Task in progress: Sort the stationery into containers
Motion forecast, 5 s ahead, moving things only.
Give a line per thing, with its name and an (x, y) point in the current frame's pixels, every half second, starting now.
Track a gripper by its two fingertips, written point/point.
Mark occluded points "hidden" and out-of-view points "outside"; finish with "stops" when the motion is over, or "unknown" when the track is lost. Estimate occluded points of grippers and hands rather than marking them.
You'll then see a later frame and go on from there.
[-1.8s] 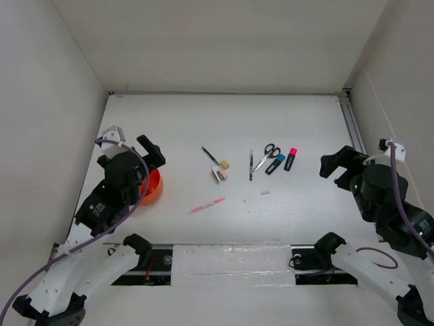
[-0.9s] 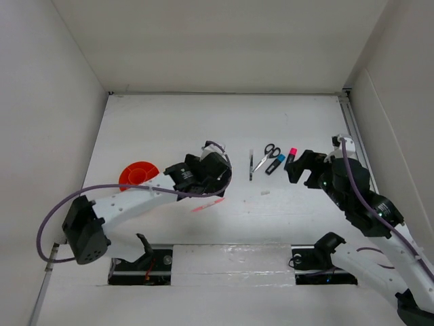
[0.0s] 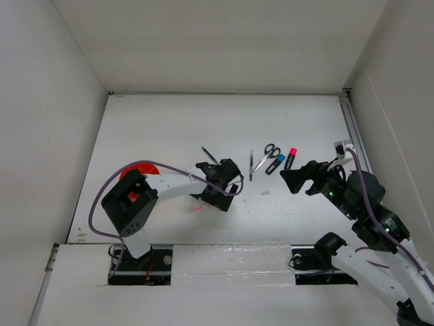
pink pen: (207, 205) (207, 205) (208, 205) (213, 210) (215, 211) hidden (193, 173) (195, 177) (197, 180) stops
robot's left gripper: (200, 198)/(222, 209) (201, 203)/(221, 211) (203, 206)/(222, 215) (211, 211)/(218, 214) (216, 214)/(217, 215) (207, 189)/(208, 189) (195, 167)/(196, 167) (198, 180)/(200, 181) stops
robot's right gripper: (281, 170)/(301, 167) (282, 170)/(302, 166) (286, 169)/(305, 164) (287, 168)/(306, 164) (286, 167)/(306, 163) (276, 165)/(298, 173) (254, 170)/(273, 182) (252, 172)/(264, 185) (263, 182)/(271, 192) (261, 184)/(268, 192) (262, 186)/(266, 191)

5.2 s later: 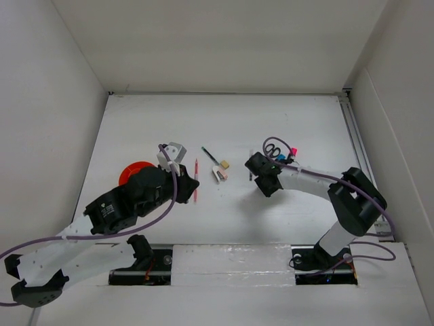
pink pen: (196, 181) (196, 181) (198, 184) (212, 191) (223, 197) (222, 197) (224, 196) stops
clear pen cap: hidden hidden hidden hidden (258, 139) (236, 145) (237, 156) (237, 164) (233, 167) stops
robot's left gripper: (197, 181)/(198, 182) (197, 181)/(198, 182) (194, 180)/(195, 181) (200, 185)/(201, 185) (225, 199)/(225, 200) stops
robot's right gripper: (261, 185)/(265, 191) (261, 186)/(265, 189) (264, 189)/(264, 189) (264, 178)/(264, 178) (256, 129)/(256, 129) (238, 139)/(238, 139) (237, 152)/(237, 152) (239, 157)/(239, 156) (234, 161)/(234, 160) stops

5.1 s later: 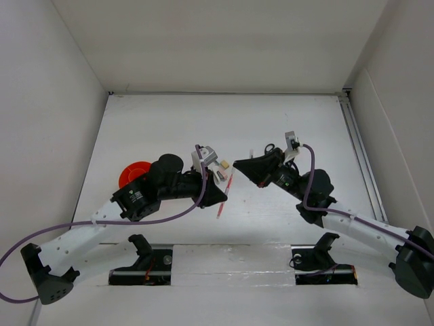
pink pen: (225, 196) (225, 196) (224, 194) (222, 193) (220, 192) (217, 194) (214, 196) (211, 198) stops
clear pen cap: (233, 168) (233, 168) (231, 170) (228, 173) (226, 173) (222, 174) (218, 176) (214, 179) stops
robot's left gripper: (226, 196)/(227, 197) (226, 196)/(227, 197) (225, 194)/(226, 195) (224, 192)/(225, 193) (222, 192)/(223, 193) (218, 193)/(219, 194) (215, 195)/(216, 195) (212, 197)/(213, 197) (211, 198)/(212, 199) stops
robot's right gripper: (234, 162)/(234, 162) (233, 162)/(233, 162) (232, 164)/(232, 164) (228, 167)/(228, 167) (226, 168)/(226, 168) (221, 170)/(221, 170) (217, 172)/(217, 172) (214, 175)/(214, 175) (213, 177)/(213, 177) (212, 178)/(212, 178) (214, 181)/(214, 181)

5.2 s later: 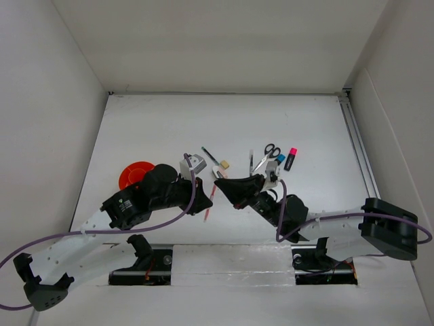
pink pen: (211, 200) (212, 194) (210, 194) (208, 173) hidden hidden hidden hidden hidden hidden hidden
clear pen cap: (216, 182) (212, 175) (212, 175) (206, 154) hidden hidden hidden hidden hidden hidden hidden
robot's left gripper: (211, 201)/(212, 201) (212, 197)/(213, 197) (212, 194)/(212, 195) (209, 175)/(210, 175) (161, 154)/(162, 153) (115, 152)/(116, 151) (126, 154)/(127, 153) (134, 160)/(135, 160) (138, 166)/(139, 165) (134, 168)/(142, 163) (124, 166)/(147, 150)
robot's right gripper: (215, 183)/(215, 182) (207, 188)/(209, 184) (208, 190)/(215, 179) (229, 191)/(238, 176) (245, 193)/(254, 179) (242, 198)/(252, 182) (241, 203)/(250, 186) (245, 203)/(253, 185) (245, 203)/(254, 185) (246, 202)/(255, 184) (217, 190)/(235, 177)

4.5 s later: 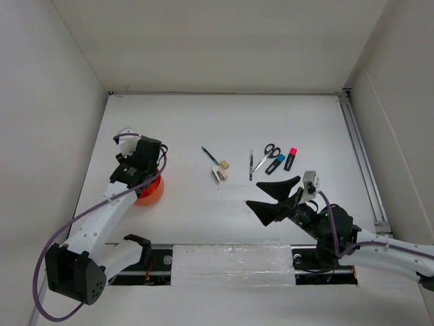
black pen with clear cap: (251, 165) hidden (251, 165) (251, 165) (251, 165) (251, 165) (253, 165) (230, 156) (203, 154) (195, 163) (184, 174)
robot's left gripper: (134, 168)/(142, 163) (124, 166)/(147, 150) (128, 156)/(152, 144) (140, 155)/(165, 147) (145, 156)/(170, 150) (145, 156)/(170, 150) (145, 156)/(170, 150) (158, 156)/(182, 155) (177, 161)/(196, 169) (180, 161)/(197, 170) (181, 163)/(191, 168)
robot's right gripper: (246, 202)/(255, 184) (217, 190)/(235, 177) (221, 164)/(241, 158) (239, 164)/(257, 164) (247, 160)/(261, 160) (250, 156)/(261, 156) (252, 156)/(253, 156) (238, 151)/(240, 151) (200, 141)/(201, 141) (192, 150)/(193, 149) (180, 163)/(181, 162)

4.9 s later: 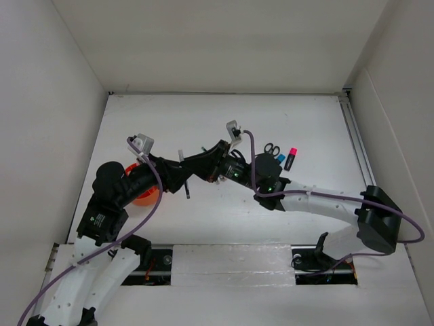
black pen with clear cap: (184, 175) (181, 174) hidden hidden hidden hidden hidden hidden hidden hidden (143, 181)
robot's left gripper: (181, 162)/(191, 168) (187, 168)/(189, 168) (170, 152)/(171, 152) (132, 147)/(134, 146) (116, 159)/(118, 158) (124, 160)/(125, 159) (126, 161)/(127, 160) (128, 164)/(129, 164) (129, 166)/(132, 164) (115, 167)/(130, 155) (119, 155)/(142, 141)
robot's right gripper: (180, 163)/(181, 162) (178, 163)/(179, 162) (202, 166)/(211, 149) (220, 176)/(231, 159) (233, 180)/(243, 160) (237, 182)/(247, 162) (240, 184)/(249, 163) (245, 185)/(253, 162) (243, 185)/(252, 163) (227, 171)/(242, 156) (224, 131)/(245, 128)

